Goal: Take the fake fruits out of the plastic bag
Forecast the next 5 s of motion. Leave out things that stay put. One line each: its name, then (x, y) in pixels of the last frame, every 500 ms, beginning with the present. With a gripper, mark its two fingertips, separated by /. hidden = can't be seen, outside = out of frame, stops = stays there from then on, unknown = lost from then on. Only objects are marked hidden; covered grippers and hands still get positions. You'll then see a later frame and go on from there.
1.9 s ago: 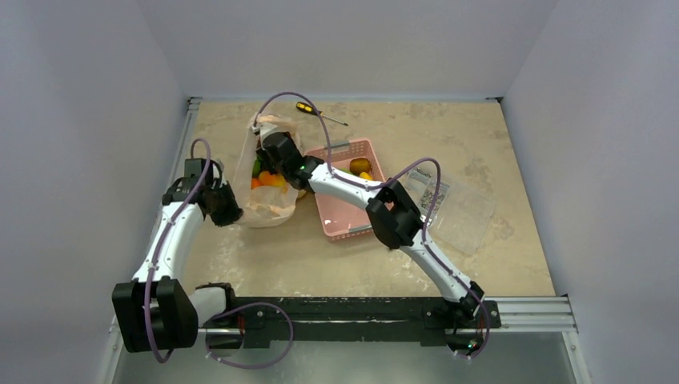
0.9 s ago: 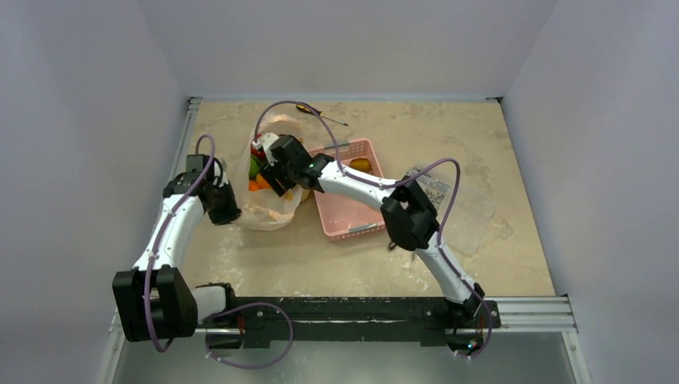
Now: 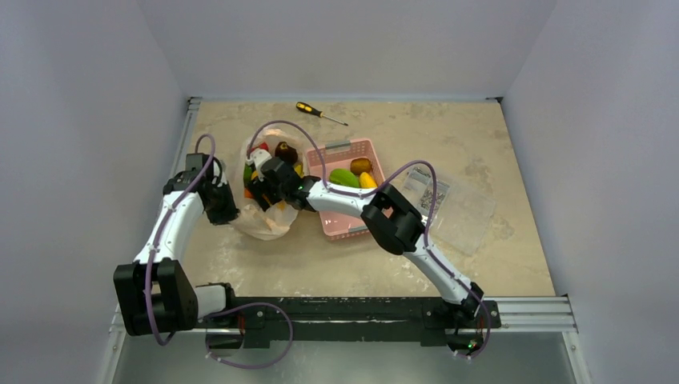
orange-yellow mango: (265, 180) (262, 175) (253, 146) (262, 168) (283, 171) (339, 175) hidden (332, 198) stops
robot's left gripper: (239, 222)/(239, 222) (236, 220)/(236, 220) (239, 215)/(239, 215) (241, 211)/(241, 211) (240, 201)/(240, 201) stops
robot's right gripper: (257, 199)/(273, 185) (257, 191)/(268, 181) (247, 166)/(260, 157) (260, 187)/(272, 178) (283, 191)/(296, 181) (334, 195)/(348, 187) (322, 199)/(335, 193) (317, 193)/(339, 183) (306, 191)/(326, 181) (265, 189)/(272, 185) (262, 185)/(269, 179)

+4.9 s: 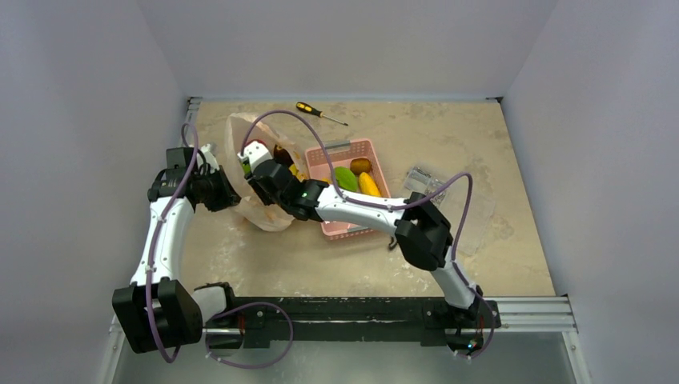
dark green avocado: hidden hidden hidden hidden hidden hidden (255, 186) (253, 197) (305, 202) hidden hidden
red apple: (256, 151) (254, 151) (253, 151) (253, 151) (253, 150) (268, 150) stops
robot's right gripper: (259, 186)/(266, 181) (261, 172)/(273, 164) (258, 177)/(275, 164) (259, 178)/(272, 168) (260, 175)/(273, 166) (263, 168)/(277, 159) (254, 190)/(266, 180) (252, 204)/(261, 193) (296, 209)/(306, 196) (342, 211)/(357, 205) (340, 220)/(361, 212)

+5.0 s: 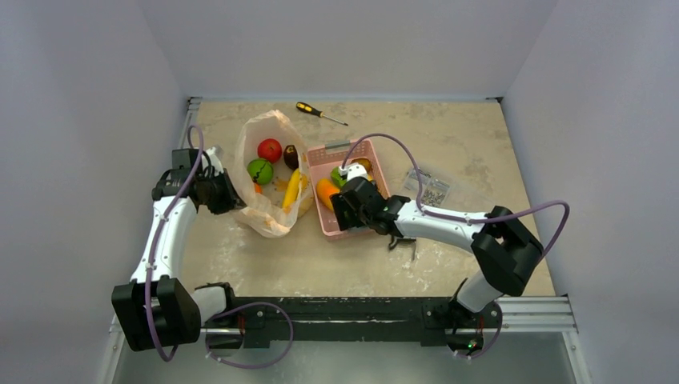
dark purple fruit: (292, 157) (292, 157) (292, 157) (292, 157) hidden hidden hidden hidden hidden (277, 170) (318, 185)
robot's right gripper: (339, 219)/(362, 210) (297, 209)/(310, 199) (247, 176)/(249, 175) (277, 162)/(282, 157) (278, 165)/(290, 151) (281, 162)/(296, 144) (283, 158)/(295, 144) (263, 161)/(278, 147) (248, 169)/(264, 154) (268, 178)/(281, 161) (322, 186)/(339, 173)

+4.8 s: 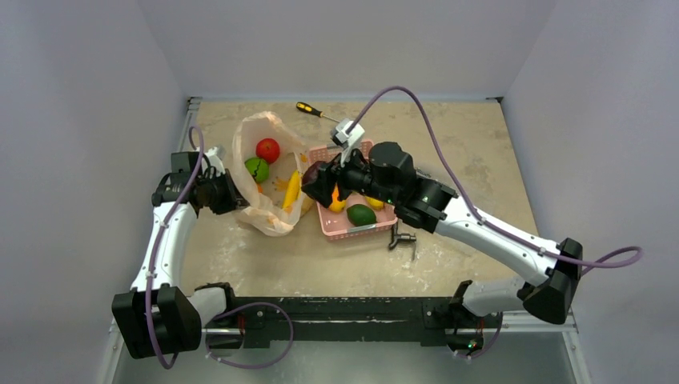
dark purple fruit: (314, 177) (327, 200) (336, 217) stops
robot's right gripper: (304, 185)/(320, 169) (327, 208)/(344, 197) (327, 219)/(345, 207) (312, 205)/(331, 191) (260, 188)/(266, 183) (258, 180)/(273, 175) (245, 165)/(267, 160) (244, 170)/(267, 165) (246, 170)/(263, 166) (237, 174)/(254, 171) (254, 184)/(271, 181)

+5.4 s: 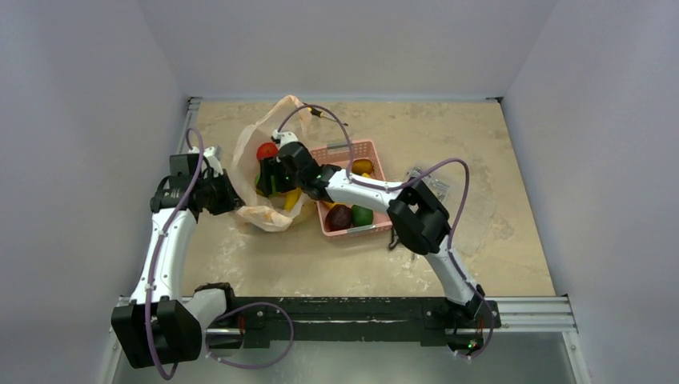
small green striped watermelon: (266, 180) (256, 168) (273, 161) (331, 155) (336, 161) stops
robot's right gripper: (259, 186)/(276, 181) (245, 176)/(262, 169) (269, 168)/(288, 159) (325, 157)/(345, 154) (321, 173)/(339, 170) (317, 171)/(342, 166) (293, 172)/(313, 162) (259, 177)/(272, 170) (247, 165)/(267, 155) (252, 165)/(276, 153) (251, 159)/(276, 147)

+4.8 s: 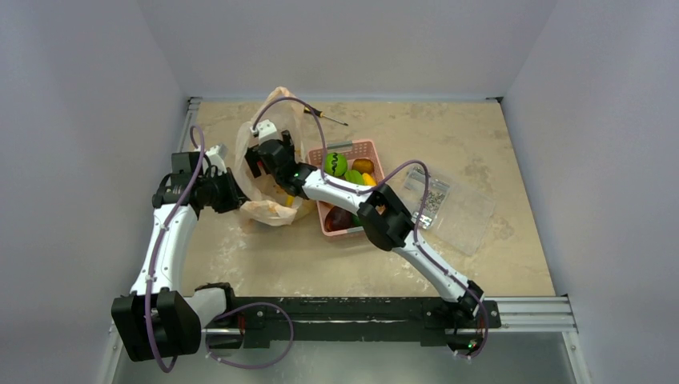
red apple: hidden hidden (263, 151) (267, 160) (303, 157) hidden hidden hidden hidden hidden hidden
robot's left gripper: (251, 203)/(251, 203) (252, 202)/(252, 202) (252, 202)/(252, 202) (250, 202)/(250, 202) (250, 202)/(250, 202) (249, 202)/(249, 202) (249, 202)/(249, 202) (250, 198)/(250, 198) (245, 141)/(245, 141) (252, 202)/(252, 202) (247, 203)/(247, 203)
robot's right gripper: (253, 160)/(278, 148) (254, 158)/(271, 150) (256, 154)/(271, 148) (262, 167)/(276, 161) (302, 166)/(318, 159) (332, 180)/(349, 174) (332, 190)/(352, 183) (315, 182)/(339, 171) (305, 179)/(328, 168) (277, 165)/(288, 159) (253, 181)/(264, 173)

